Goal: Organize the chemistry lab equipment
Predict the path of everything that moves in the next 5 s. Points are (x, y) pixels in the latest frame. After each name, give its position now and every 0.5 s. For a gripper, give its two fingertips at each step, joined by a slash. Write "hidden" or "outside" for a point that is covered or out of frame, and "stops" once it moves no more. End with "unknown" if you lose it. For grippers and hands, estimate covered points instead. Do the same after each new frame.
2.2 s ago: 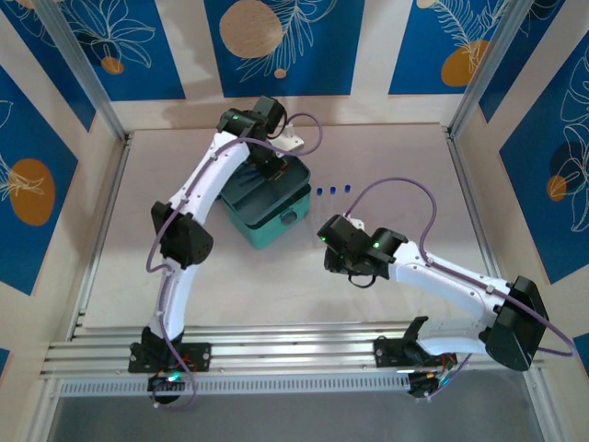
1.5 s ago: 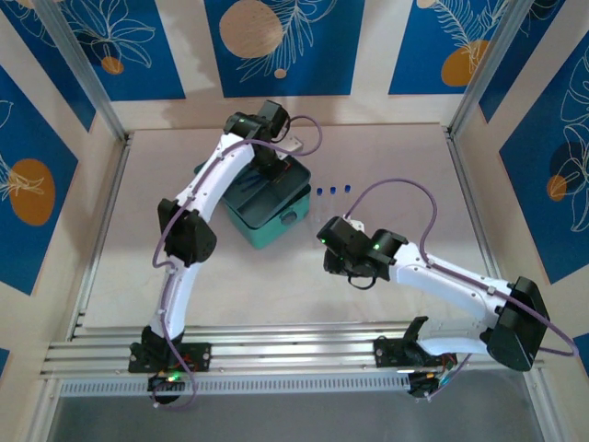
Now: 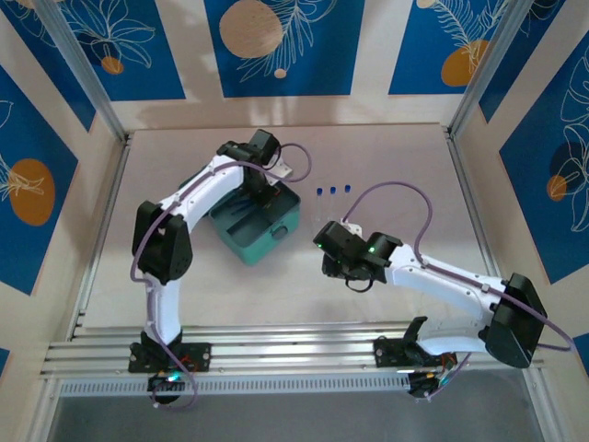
green storage box with hinged lid: (240, 207) (236, 214) (232, 221) (232, 221) (232, 221) (232, 221) (232, 221) (232, 221) (232, 221) (231, 219) (230, 212)
grey compartment tray: (255, 208) (251, 217) (247, 225) stops
blue tweezers: (242, 203) (238, 210) (235, 218) stops
robot's left gripper: (268, 202)/(268, 202) (260, 215)/(260, 215) (250, 215)/(264, 226) (213, 181)/(232, 188) (167, 193)/(181, 187) (158, 211)/(167, 199) (166, 219)/(171, 205) (174, 216)/(178, 202) (183, 209)/(186, 195) (180, 202)/(183, 188) (175, 185)/(179, 172)
robot's right gripper: (331, 264)/(341, 265) (318, 265)/(328, 266) (308, 262)/(319, 263) (299, 255)/(310, 256) (285, 247)/(302, 251) (283, 245)/(300, 252) (285, 244)/(302, 251) (285, 244)/(302, 251) (287, 246)/(303, 252) stops

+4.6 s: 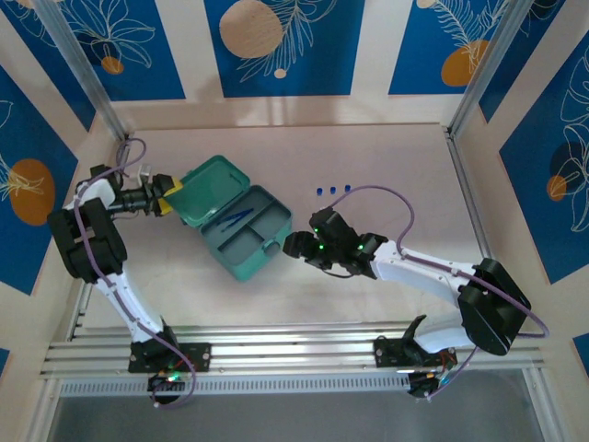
green storage box with hinged lid: (231, 218) (229, 211) (235, 216) (238, 218) (244, 227) (246, 230) (245, 230) (243, 232) stops
robot's left gripper: (180, 201)/(183, 187) (176, 182)/(180, 170) (198, 176)/(209, 170) (206, 183)/(218, 179) (214, 192)/(226, 189) (207, 201)/(223, 202) (208, 213)/(223, 216) (214, 225)/(227, 230) (214, 236)/(227, 242) (205, 213)/(222, 221) (226, 219)/(239, 229)
robot's right gripper: (287, 247)/(303, 254) (288, 248)/(304, 255) (289, 248)/(305, 254) (290, 249)/(306, 255) (282, 248)/(298, 254) (275, 243)/(291, 250) (284, 238)/(298, 246) (278, 221)/(292, 231) (280, 225)/(292, 236) stops

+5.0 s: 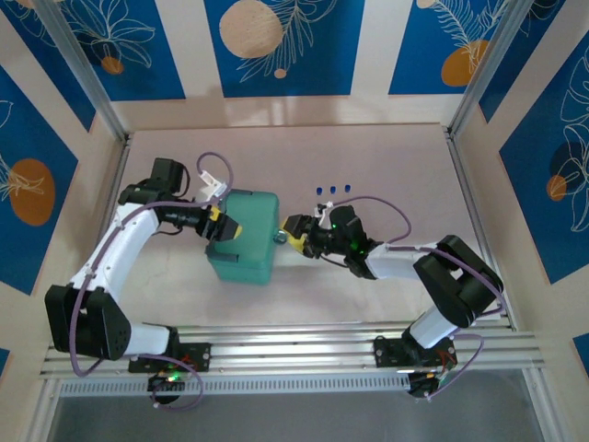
robot's left gripper: (227, 220)/(240, 231) (234, 228)/(247, 239) stops
robot's right gripper: (281, 226)/(288, 238) (279, 225)/(285, 237) (275, 225)/(280, 237) (274, 225)/(281, 236) (274, 225)/(281, 235) (273, 225)/(280, 235) (273, 224)/(280, 234) (271, 220)/(279, 230) (273, 211)/(280, 221) (289, 222)/(298, 233) (282, 228)/(290, 240)

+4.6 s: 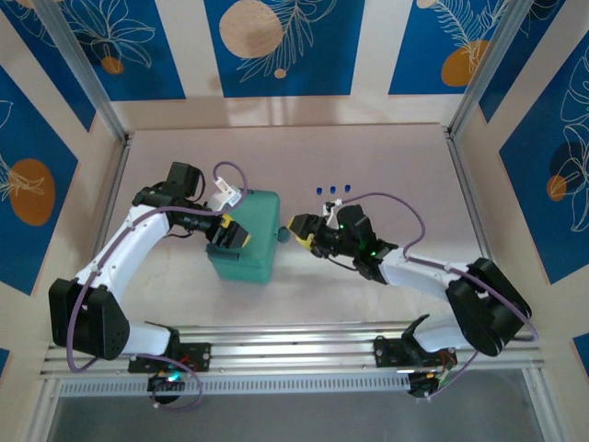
robot's right gripper: (289, 225)/(298, 236) (278, 227)/(286, 238) (277, 222)/(282, 235) (274, 222)/(278, 233) (279, 219)/(282, 230) (278, 220)/(282, 231) (276, 221)/(280, 231) (276, 221)/(280, 229) (277, 224)/(280, 232) (277, 223)/(282, 234) (283, 222)/(288, 232)

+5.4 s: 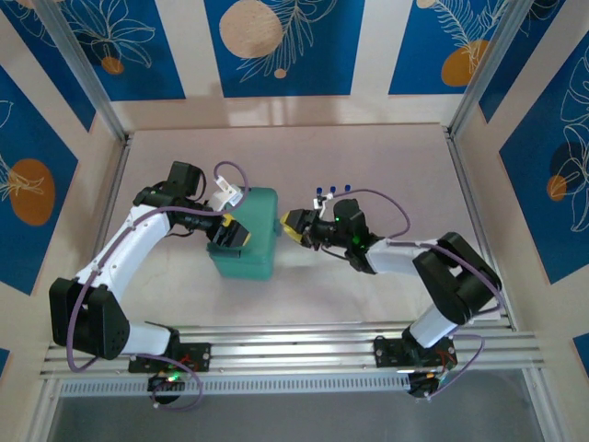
green storage box with hinged lid: (244, 233) (244, 233) (244, 233) (244, 233) (246, 232) (255, 220) (261, 213) stops
robot's left gripper: (235, 224)/(249, 238) (236, 224)/(249, 238) (222, 219)/(238, 232) (198, 234)/(215, 252) (210, 248)/(223, 269) (227, 234)/(239, 254) (230, 224)/(244, 245) (201, 232)/(223, 250) (188, 219)/(212, 223) (181, 209)/(207, 213) (184, 206)/(212, 211)
robot's right gripper: (282, 220)/(286, 227) (275, 220)/(279, 227) (286, 211)/(293, 220) (306, 223)/(318, 230) (320, 225)/(333, 232) (364, 217)/(381, 228) (394, 219)/(416, 236) (406, 209)/(433, 227) (398, 206)/(429, 217) (392, 204)/(424, 211) (373, 202)/(403, 202)

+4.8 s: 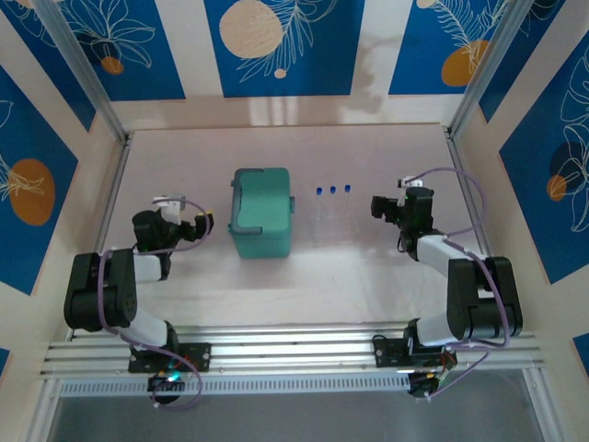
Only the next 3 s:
robot's right gripper: (381, 199)/(412, 201) (374, 203)/(405, 203) stops

